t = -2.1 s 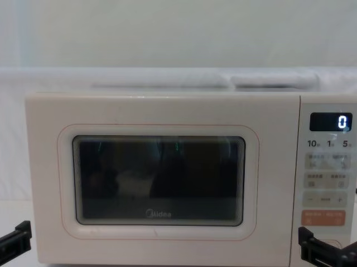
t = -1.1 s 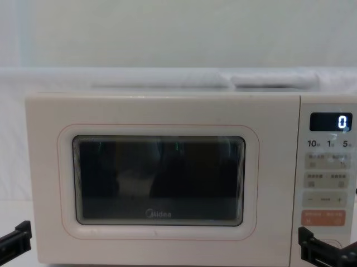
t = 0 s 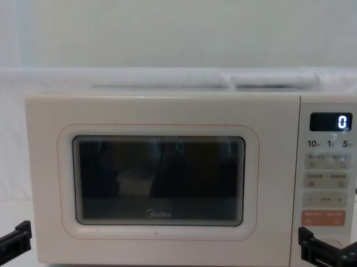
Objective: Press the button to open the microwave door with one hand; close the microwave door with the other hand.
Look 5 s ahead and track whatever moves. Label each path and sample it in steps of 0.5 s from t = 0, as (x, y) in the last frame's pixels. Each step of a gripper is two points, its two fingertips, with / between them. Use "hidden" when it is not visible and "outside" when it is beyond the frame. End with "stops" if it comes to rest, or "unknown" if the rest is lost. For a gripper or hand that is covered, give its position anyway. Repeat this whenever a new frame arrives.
right gripper: (303, 233)/(356, 224) (311, 230)/(353, 222) (327, 229)/(344, 226) (333, 229)/(341, 228) (333, 231)/(341, 230) (331, 241)/(339, 240) (326, 251)/(334, 250) (322, 254)/(330, 253) (321, 254)/(328, 252) (320, 251)/(327, 250) (319, 249)/(326, 248)

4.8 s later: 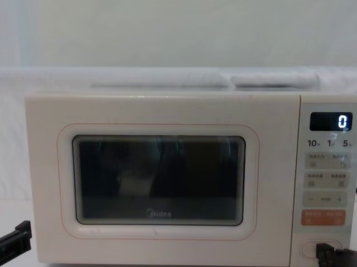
white microwave door: (163, 179) (163, 179) (163, 179) (163, 179) (158, 185) (99, 193) (24, 196) stops
right gripper: (319, 249)/(326, 248) (319, 249)/(327, 248) (319, 249)/(327, 248) (319, 249)/(326, 248) (317, 247)/(324, 247) (319, 248)/(327, 247) (329, 251)/(337, 250) (338, 257)/(348, 256) (335, 249)/(355, 245) (326, 248)/(356, 243) (323, 251)/(356, 245)

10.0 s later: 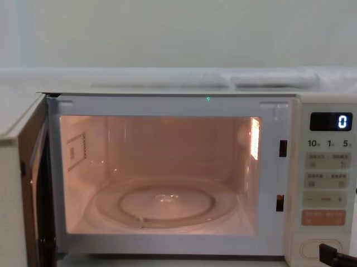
white microwave door: (25, 196) (25, 196) (25, 196) (25, 196) (25, 196) (25, 196) (77, 195) (150, 193) (168, 188) stops
left gripper: outside outside outside outside outside outside outside (92, 141)/(101, 143) (116, 132)/(124, 135) (127, 121)/(135, 123) (134, 119)/(142, 120)

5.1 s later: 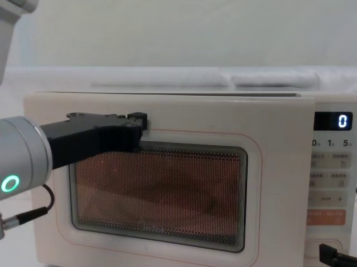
white microwave door: (168, 186) (168, 184) (168, 182) (168, 180) (167, 180) (166, 180) (164, 180) stops
left gripper: (136, 118)/(143, 120) (145, 116)/(153, 117) (157, 113)/(165, 114) (163, 112)/(171, 113) (162, 113)/(169, 114) (160, 115)/(168, 116) (160, 117)/(168, 118) (158, 116)/(166, 117) (155, 118)/(163, 119) (141, 137)/(152, 138) (93, 162)/(122, 169)

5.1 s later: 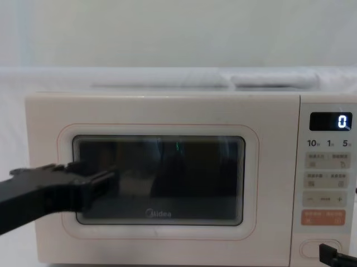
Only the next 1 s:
left gripper: (81, 167)/(115, 176) (37, 202)/(94, 216) (12, 225)/(70, 231)

